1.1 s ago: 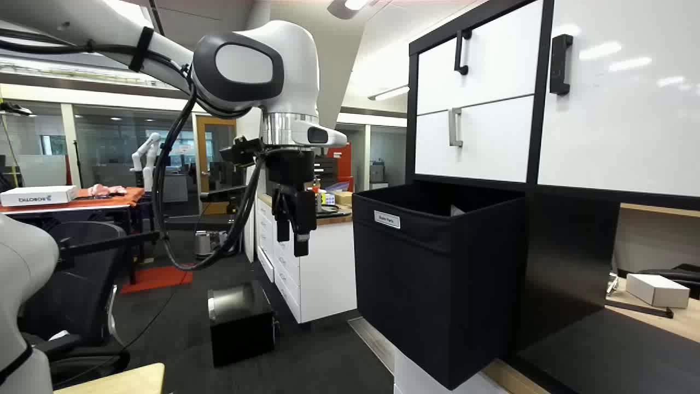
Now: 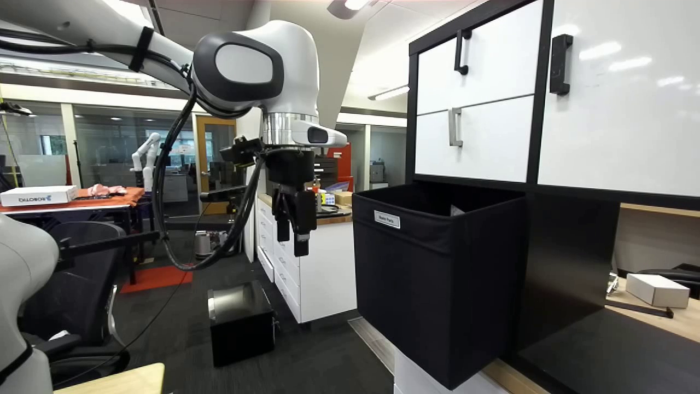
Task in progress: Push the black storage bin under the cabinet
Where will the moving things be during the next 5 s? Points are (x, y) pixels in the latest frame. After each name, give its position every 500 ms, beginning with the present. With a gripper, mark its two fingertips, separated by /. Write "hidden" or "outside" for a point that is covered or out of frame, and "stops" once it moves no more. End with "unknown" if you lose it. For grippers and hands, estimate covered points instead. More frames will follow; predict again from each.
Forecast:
black fabric storage bin: (440, 276) (440, 276) (440, 276) (440, 276) (440, 276) (441, 276) (442, 276) (444, 275) (448, 273) (460, 268) (474, 265)
black robot gripper: (283, 241)/(301, 255) (298, 245)/(318, 259) (314, 251)/(334, 265) (332, 257)/(349, 270) (356, 258)/(367, 268) (373, 251)/(382, 257) (374, 251)/(381, 255) (379, 252)/(385, 257) (386, 251)/(393, 255) (405, 248)/(412, 253) (426, 253)/(432, 258)

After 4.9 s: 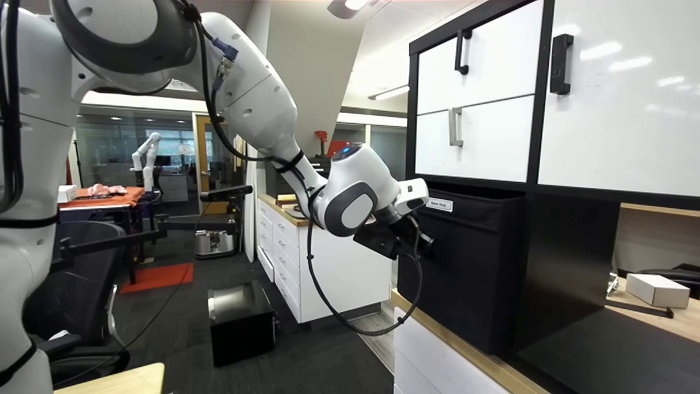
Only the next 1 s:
black robot gripper: (427, 253)/(433, 257) (420, 257)/(427, 262) (393, 244)/(399, 249)

